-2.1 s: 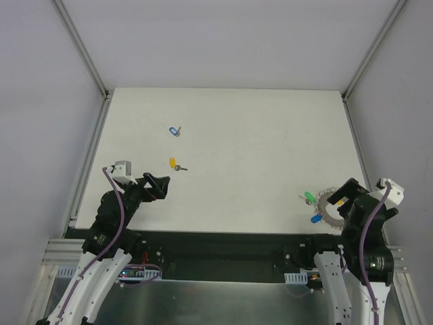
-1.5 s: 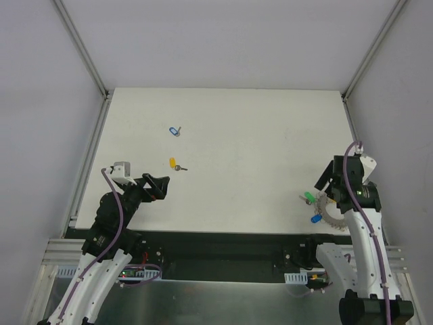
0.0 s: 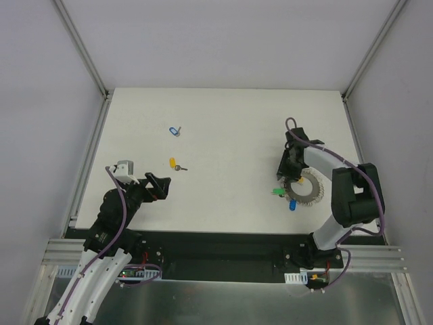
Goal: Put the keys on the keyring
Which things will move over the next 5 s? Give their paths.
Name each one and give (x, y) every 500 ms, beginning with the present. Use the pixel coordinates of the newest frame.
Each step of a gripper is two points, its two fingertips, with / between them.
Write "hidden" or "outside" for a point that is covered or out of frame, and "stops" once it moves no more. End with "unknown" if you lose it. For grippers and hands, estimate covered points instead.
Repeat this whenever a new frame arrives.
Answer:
metal keyring disc with tagged keys: (302, 187) (263, 185) (246, 184) (246, 183) (241, 183) (231, 183) (231, 184) (232, 185) (241, 192) (253, 201) (255, 202)
robot's right gripper: (279, 179)/(286, 181) (232, 194)/(240, 192) (243, 180)/(261, 176) (254, 178)/(272, 175) (247, 197)/(263, 197) (215, 200)/(229, 197) (224, 184)/(237, 179) (223, 184)/(234, 180) (240, 204)/(252, 201) (240, 178)/(247, 176) (242, 178)/(248, 177)

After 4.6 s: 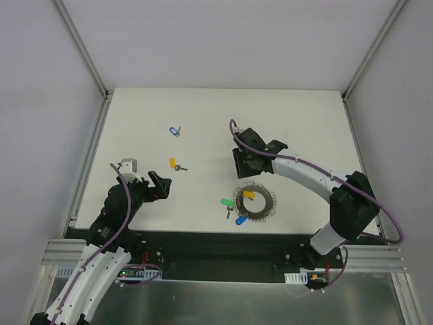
metal keyring disc with tagged keys: (255, 202) (255, 202) (255, 202) (254, 202) (254, 201) (254, 199) (250, 197) (240, 191) (229, 187) (223, 188) (220, 191)
robot's left gripper: (149, 180)/(170, 178) (149, 179)/(170, 178) (149, 180)/(171, 179) (150, 180)/(172, 179) (151, 180)/(172, 179) (152, 183)/(173, 180) (162, 186)/(179, 186) (183, 172)/(197, 182) (201, 164)/(208, 183) (212, 171)/(214, 183) (221, 176)/(221, 182)
robot's right gripper: (239, 175)/(246, 174) (243, 178)/(248, 177) (244, 184)/(249, 183) (244, 185)/(248, 185) (247, 185)/(247, 184) (248, 180)/(248, 180) (244, 179)/(244, 179) (237, 178)/(238, 178) (229, 174)/(229, 174) (226, 178)/(226, 178) (225, 180)/(225, 180)

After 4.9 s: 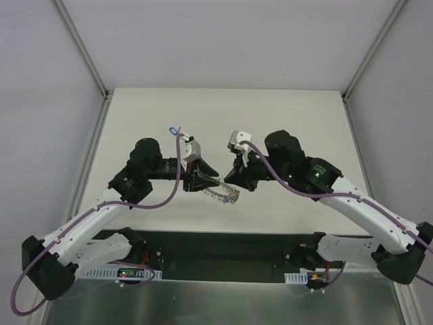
metal keyring disc with tagged keys: (220, 191) (221, 193) (221, 195) (221, 190) (222, 191) (218, 187) (219, 186) (219, 182) (218, 178) (218, 182) (223, 182)
robot's left gripper: (220, 175)/(220, 182) (222, 177)/(222, 184) (223, 180)/(223, 182) (225, 182)/(226, 183) (223, 180)/(223, 181) (217, 172)/(217, 173) (218, 166)/(218, 167) (219, 167)/(219, 167) (221, 168)/(221, 168) (220, 169)/(221, 170) (219, 172)/(221, 176)
robot's right gripper: (225, 180)/(225, 180) (224, 181)/(224, 181) (225, 182)/(225, 182) (225, 183)/(225, 183) (227, 181)/(230, 175) (227, 168)/(234, 159) (221, 170)/(224, 164) (219, 173)/(221, 166) (219, 171)/(219, 170) (220, 173)/(220, 173) (224, 174)/(224, 174)

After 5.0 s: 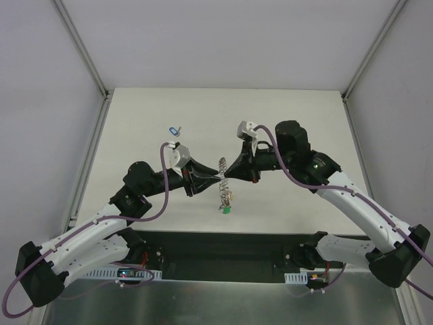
metal keyring disc with tagged keys: (224, 181) (228, 188) (241, 186) (249, 191) (258, 197) (251, 196) (242, 195) (237, 194) (235, 196) (230, 196) (230, 197)
robot's left gripper: (219, 172)/(221, 177) (215, 170)/(220, 184) (206, 175)/(212, 190) (204, 179)/(211, 194) (203, 183)/(210, 197) (207, 187)/(212, 200) (208, 189)/(213, 202) (218, 181)/(221, 197) (227, 183)/(228, 194) (230, 184)/(230, 191) (232, 186)/(232, 190)
robot's right gripper: (224, 174)/(224, 174) (235, 180)/(235, 180) (246, 177)/(246, 177) (243, 183)/(243, 182) (245, 194)/(245, 194) (242, 192)/(242, 192) (243, 190)/(243, 189) (241, 188)/(241, 187) (238, 189)/(238, 189) stops

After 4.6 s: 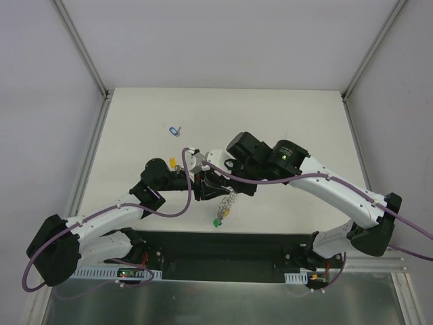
metal keyring disc with tagged keys: (229, 196) (231, 198) (233, 199) (232, 200) (230, 197) (228, 196) (226, 196) (226, 197) (225, 198) (223, 190) (222, 183)
robot's left gripper: (230, 185)/(231, 191) (232, 187)/(232, 191) (233, 188)/(233, 192) (233, 187)/(233, 192) (229, 187)/(229, 194) (229, 187)/(229, 193) (230, 188)/(230, 192) (229, 189)/(230, 192) (228, 189)/(228, 190) (222, 179)/(222, 179) (222, 172)/(222, 173)
robot's right gripper: (236, 190)/(236, 190) (236, 192)/(236, 191) (238, 193)/(238, 193) (236, 193)/(236, 193) (232, 188)/(232, 188) (231, 189)/(231, 189) (231, 190)/(231, 190) (231, 191)/(231, 191) (229, 191)/(230, 189) (232, 181)/(235, 175) (227, 172)/(229, 167)

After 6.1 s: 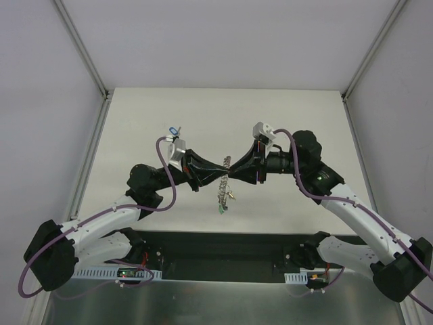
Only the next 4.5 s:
metal keyring disc with tagged keys: (225, 181) (227, 180) (230, 180) (235, 187) (242, 203) (241, 204) (239, 202) (242, 199) (240, 198) (233, 191)
robot's left gripper: (228, 169)/(228, 170) (230, 169)/(230, 169) (230, 168)/(230, 170) (224, 169)/(226, 179) (230, 176)/(231, 186) (240, 188)/(239, 195) (242, 189)/(242, 195) (243, 193)/(242, 196) (243, 191)/(243, 192) (234, 176)/(234, 177)
robot's right gripper: (228, 174)/(229, 169) (231, 171)/(231, 169) (232, 170)/(232, 170) (240, 174)/(240, 174) (245, 191)/(245, 191) (245, 192)/(245, 192) (245, 193)/(245, 193) (245, 193)/(245, 193) (244, 193)/(244, 187) (244, 167)/(258, 145)

